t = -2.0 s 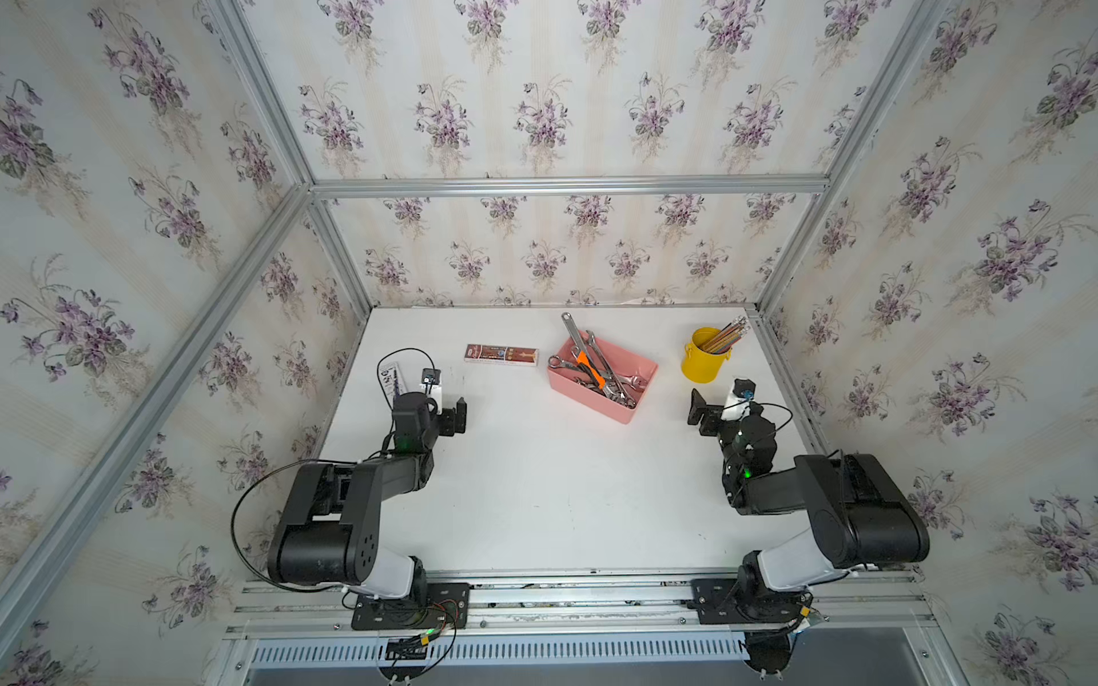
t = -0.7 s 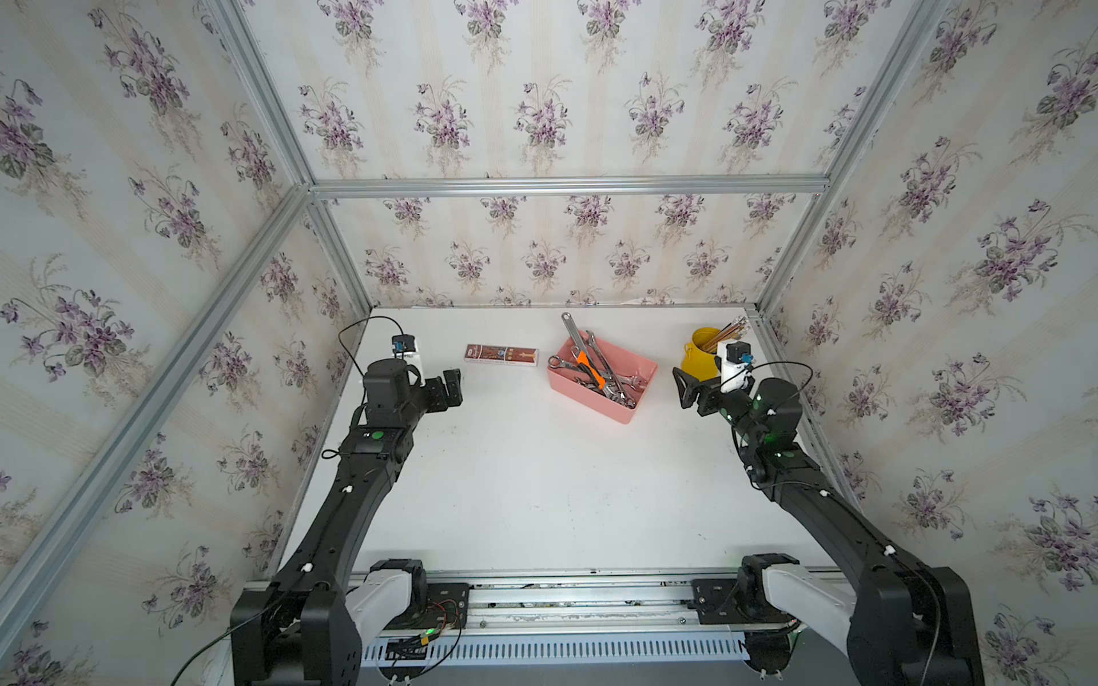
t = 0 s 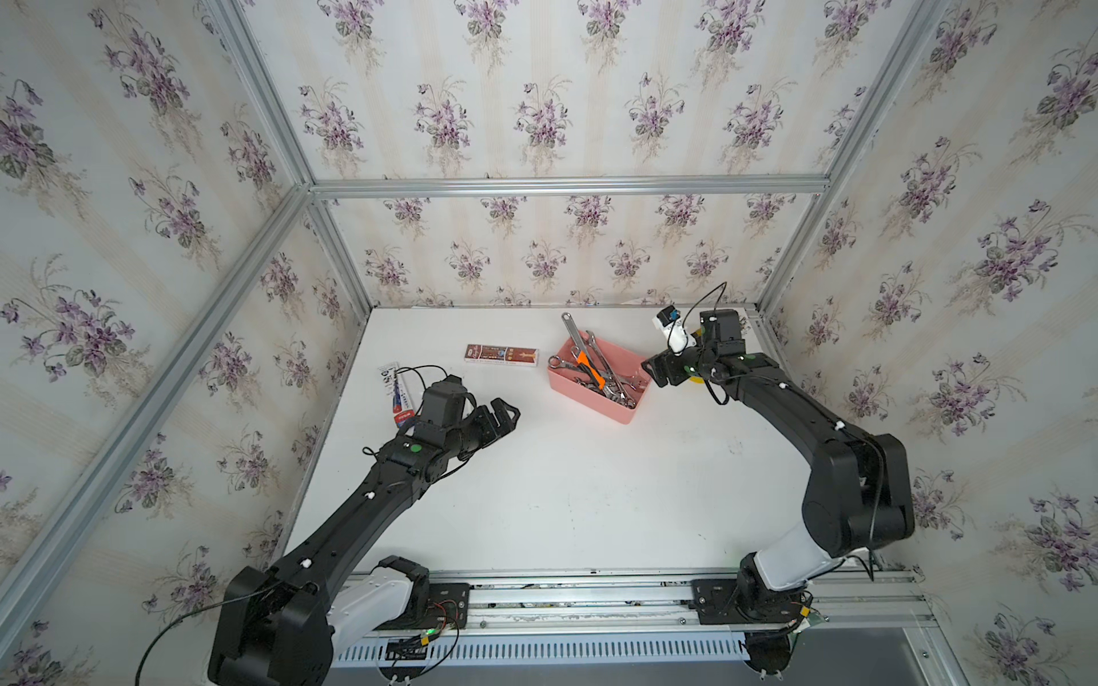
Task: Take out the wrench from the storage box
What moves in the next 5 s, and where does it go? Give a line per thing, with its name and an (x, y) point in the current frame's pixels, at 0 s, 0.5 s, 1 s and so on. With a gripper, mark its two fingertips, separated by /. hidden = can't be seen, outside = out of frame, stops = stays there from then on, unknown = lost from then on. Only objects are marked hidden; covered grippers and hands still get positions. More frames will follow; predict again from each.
pink storage box: (602, 376) (602, 376) (602, 376) (600, 380) (599, 394) (585, 417) (576, 429) stops
orange-handled adjustable wrench: (597, 376) (597, 376) (596, 375) (593, 379) (590, 396) (574, 417) (564, 429) stops
medium silver combination wrench: (602, 365) (602, 365) (602, 365) (603, 371) (604, 388) (591, 413) (585, 429) stops
large steel combination wrench: (592, 381) (592, 381) (591, 379) (589, 379) (592, 389) (580, 412) (575, 424) stops
small steel wrench: (594, 382) (594, 382) (593, 382) (592, 388) (594, 403) (580, 428) (571, 441) stops
long silver adjustable wrench: (590, 355) (590, 355) (590, 354) (590, 357) (590, 369) (584, 392) (583, 405) stops
robot's left gripper: (486, 433)/(518, 412) (513, 425)/(544, 406) (518, 421)/(550, 403) (519, 419)/(552, 402) (515, 414)/(550, 401) (510, 417)/(546, 405) (507, 419)/(544, 408) (511, 411)/(550, 405) (525, 405)/(567, 414) (550, 409)/(581, 424) (557, 419)/(575, 428)
robot's right gripper: (642, 365)/(670, 348) (628, 351)/(647, 337) (620, 351)/(629, 343) (620, 352)/(621, 350) (622, 375)/(624, 373) (612, 415)/(615, 414) (607, 429)/(610, 429) (609, 429)/(617, 430) (615, 406)/(636, 406) (634, 407)/(662, 403) (638, 410)/(671, 405)

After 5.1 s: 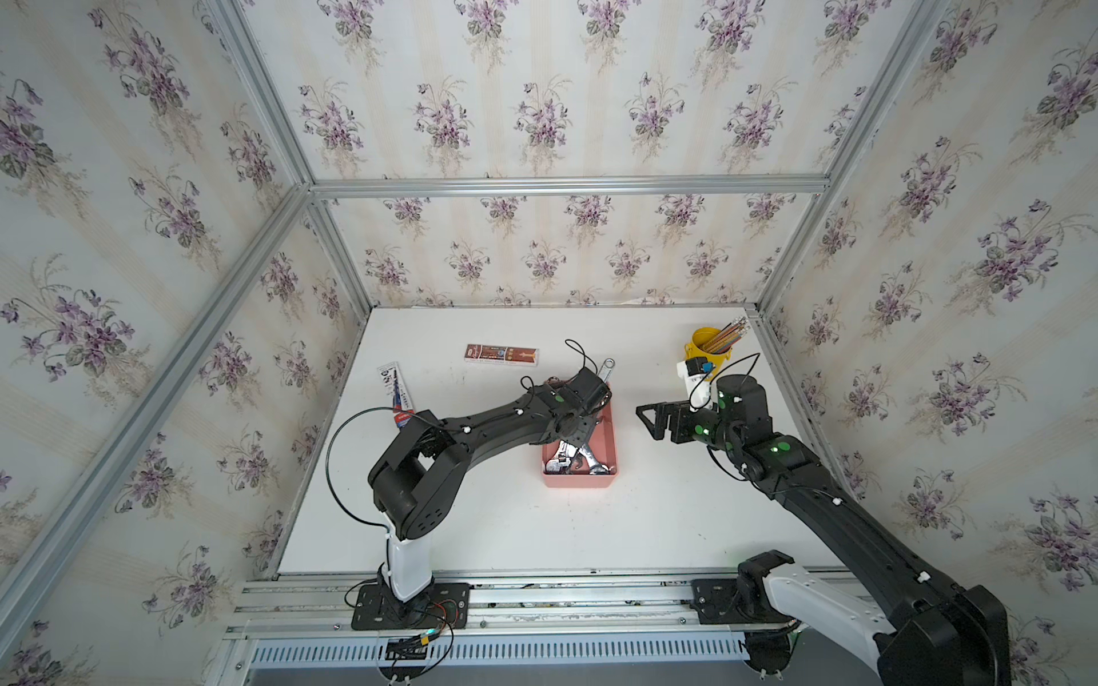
orange-handled adjustable wrench: (568, 430) (566, 429) (566, 424) (565, 411) (546, 400) (507, 439) (511, 448) stops
robot's left gripper: (558, 420)/(575, 429) (567, 420)/(578, 425) (564, 416)/(575, 421) (567, 397)/(578, 401) (544, 382)/(556, 386) (508, 424)/(520, 427) (509, 436)/(520, 438) (504, 438)/(522, 441) (509, 403)/(535, 409) (571, 424)/(593, 434) (582, 435)/(595, 443)

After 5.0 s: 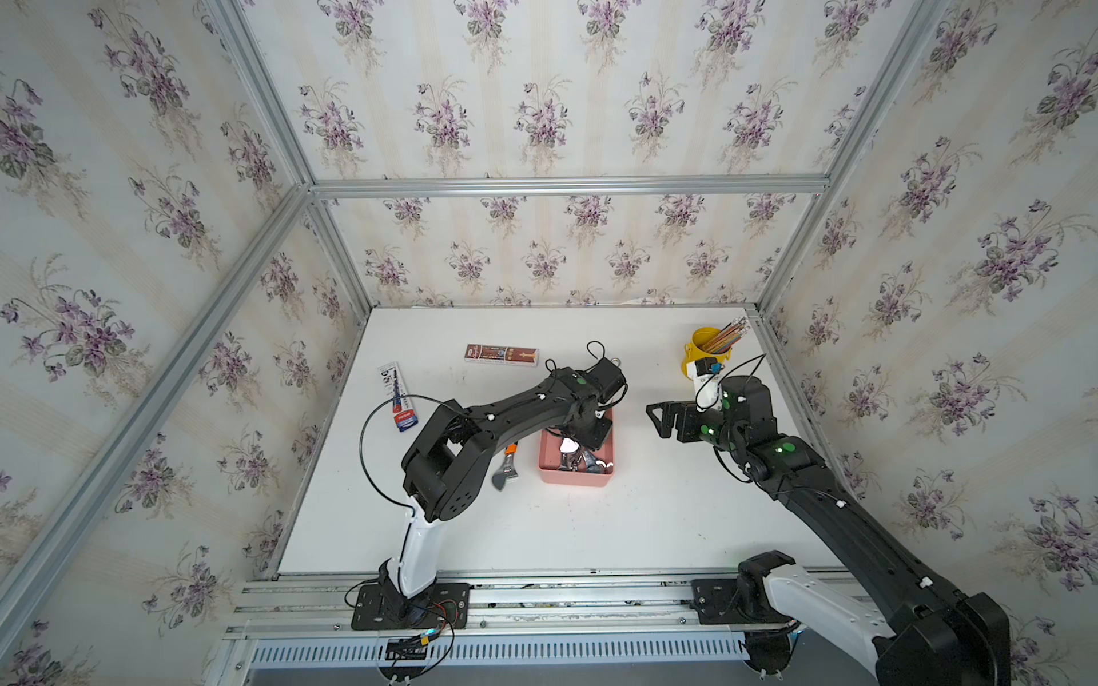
medium silver combination wrench: (585, 432) (584, 432) (582, 432) (579, 431) (562, 424) (495, 420) (486, 436) stops
robot's left gripper: (582, 436)/(595, 443) (583, 438)/(590, 442) (584, 434)/(585, 436) (583, 436)/(585, 437) (567, 428)/(569, 428) (497, 419)/(499, 419) (486, 440)/(487, 439) (485, 443)/(487, 443) (479, 451)/(487, 450) (471, 444)/(486, 442) (513, 417)/(536, 419)

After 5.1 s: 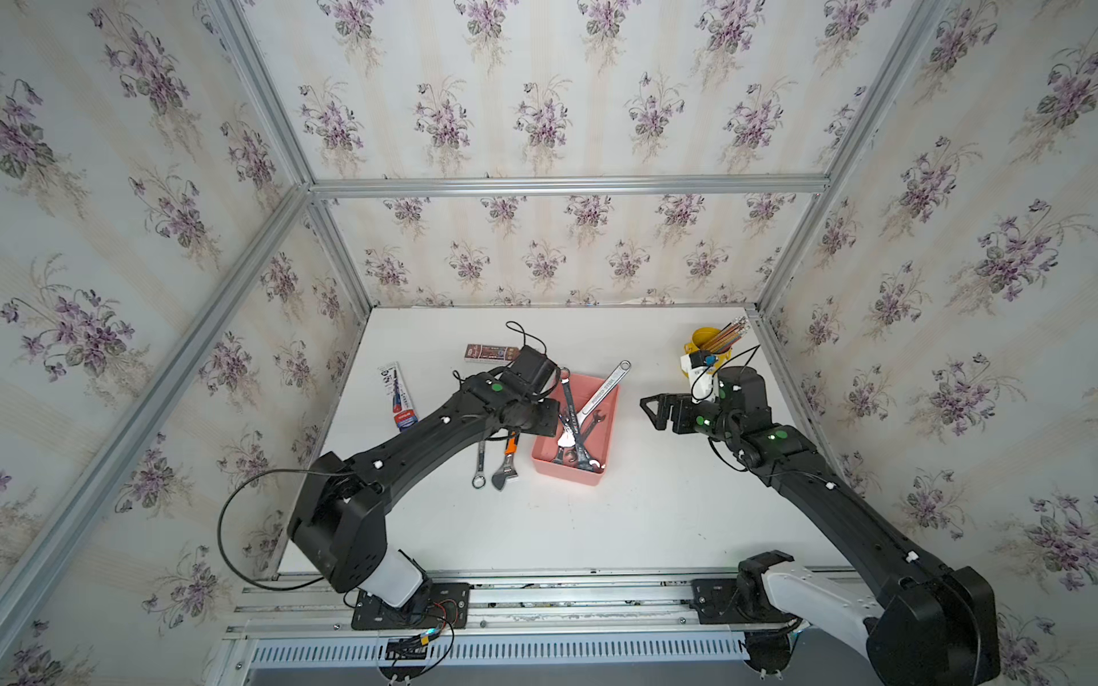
large steel combination wrench: (575, 420) (575, 420) (575, 420) (573, 421) (571, 422) (572, 418) (553, 416) (496, 428) (454, 440) stops
robot's left gripper: (531, 418)/(556, 421) (563, 408)/(585, 414) (565, 407)/(580, 411) (570, 407)/(581, 409) (574, 406)/(582, 407) (575, 397)/(582, 397) (563, 388)/(571, 389) (491, 401)/(499, 402) (456, 418)/(464, 419) (454, 425)/(461, 426) (453, 429)/(462, 430)

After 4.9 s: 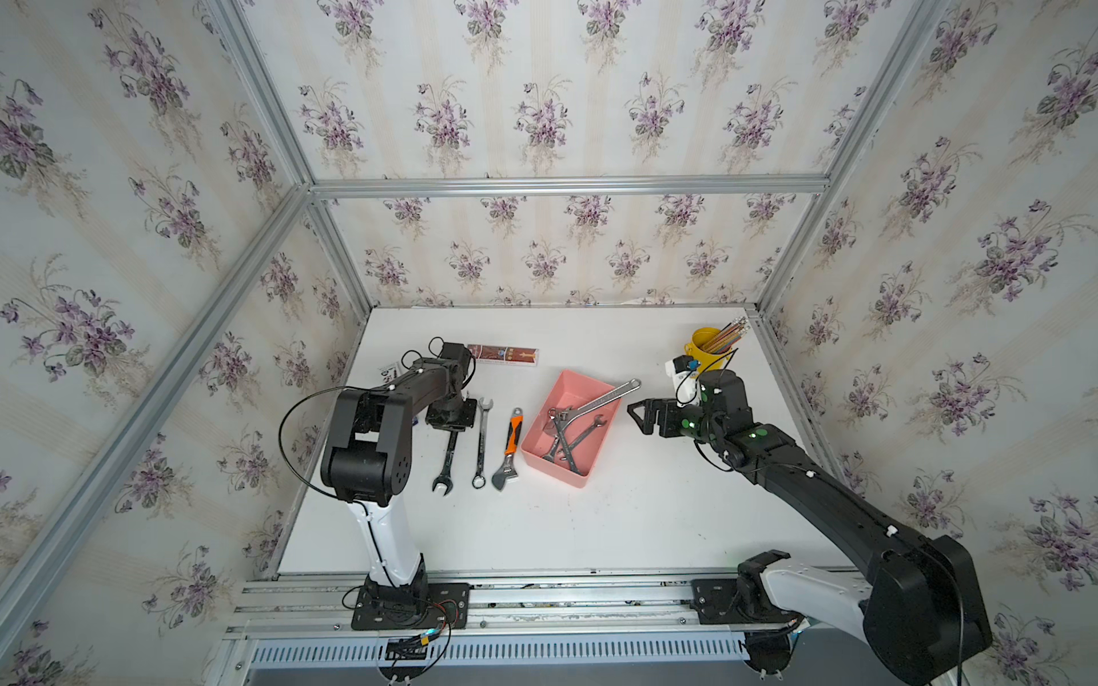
small steel wrench: (564, 441) (564, 441) (564, 441) (564, 441) (564, 441) (566, 441) (570, 440) (576, 439) (537, 421) (472, 412) (437, 420)
robot's left gripper: (453, 429)/(461, 430) (450, 427)/(466, 428) (462, 403)/(486, 403) (524, 415)/(549, 417) (550, 433)/(573, 435) (560, 443)/(574, 443) (570, 440)/(575, 439) (576, 431)/(579, 430) (551, 400)/(553, 400) (472, 405)/(475, 406) (439, 416)/(441, 416)

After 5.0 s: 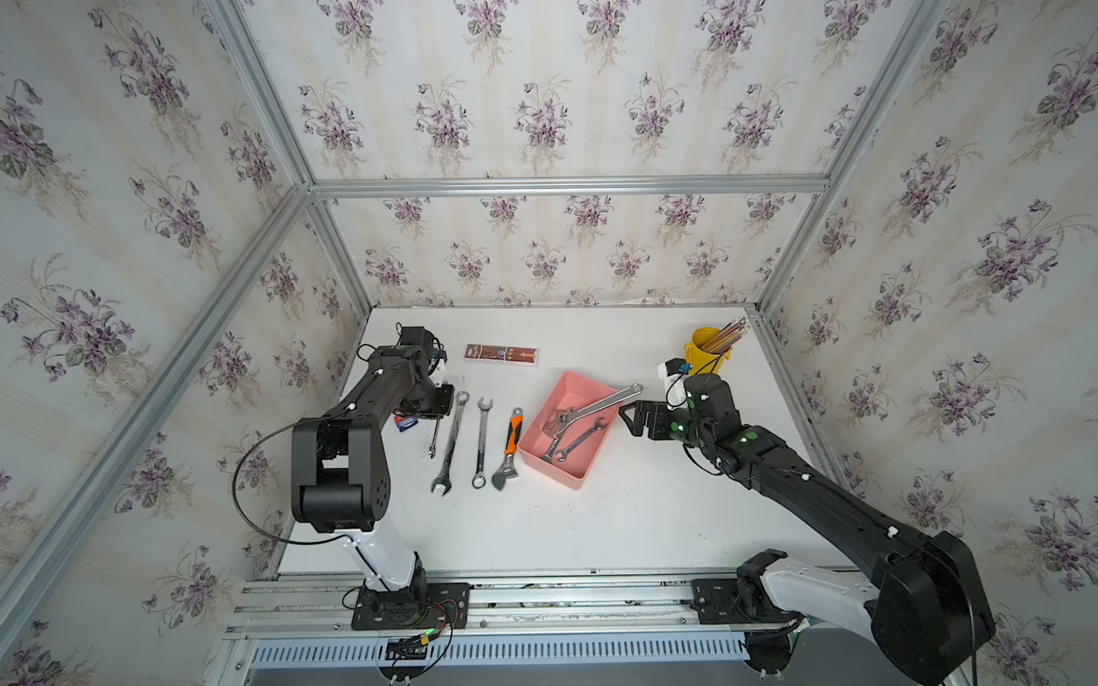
pink storage box: (570, 429) (570, 429) (570, 429) (570, 429) (570, 429) (570, 429) (570, 429) (570, 430) (573, 436) (587, 442) (590, 442)
robot's left gripper: (439, 416)/(441, 416) (429, 428)/(431, 428) (428, 435)/(433, 436) (428, 430)/(441, 431) (430, 406)/(451, 405) (491, 410)/(515, 412) (528, 411)/(546, 417) (536, 419)/(542, 421) (536, 436)/(539, 437) (554, 450)/(557, 450) (550, 439)/(566, 438)
robot's right gripper: (620, 410)/(654, 411) (620, 411)/(654, 412) (619, 412)/(653, 413) (619, 412)/(653, 413) (614, 404)/(648, 406) (599, 414)/(633, 418) stops

